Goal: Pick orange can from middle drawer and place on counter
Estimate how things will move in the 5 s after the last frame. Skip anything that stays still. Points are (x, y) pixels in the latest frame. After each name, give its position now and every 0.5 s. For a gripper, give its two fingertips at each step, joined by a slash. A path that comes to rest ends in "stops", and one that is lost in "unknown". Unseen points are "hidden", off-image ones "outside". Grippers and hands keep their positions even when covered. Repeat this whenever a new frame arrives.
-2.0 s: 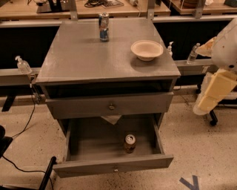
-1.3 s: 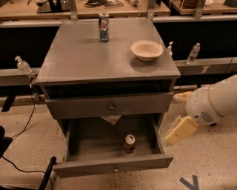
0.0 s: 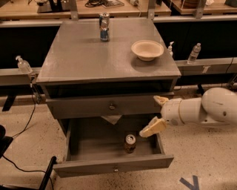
robot gripper: (141, 134)/(154, 97) (136, 135)/(148, 99) (136, 134)/(149, 99) (139, 140)/(149, 104) (139, 144)/(145, 109) (139, 148)/(140, 114) (138, 150)/(139, 118) (136, 151)/(138, 121) (131, 152)/(135, 124) (126, 151)/(132, 127) (124, 148)/(129, 131)

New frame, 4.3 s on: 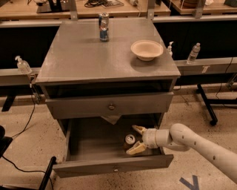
orange can: (130, 144) (130, 144) (130, 141) (132, 137) (134, 129) (135, 115) (136, 99) (132, 81) (127, 63) (120, 59) (113, 55)
robot gripper: (127, 153)/(133, 126) (124, 149)/(130, 130) (125, 144)/(129, 129) (126, 138)/(130, 125) (129, 130)/(131, 117) (130, 116)/(130, 102) (130, 99)/(130, 84) (124, 78)/(124, 65) (119, 58)/(118, 45) (111, 51)/(113, 40) (103, 44)/(107, 36)

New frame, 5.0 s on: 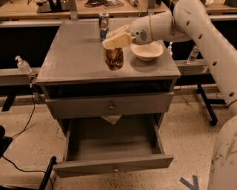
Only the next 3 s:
robot gripper: (103, 44)/(107, 36) (101, 44)/(106, 37) (103, 46)/(107, 39) (103, 46)/(108, 39) (101, 49)/(112, 37) (103, 51)/(119, 33) (107, 47)/(123, 26)

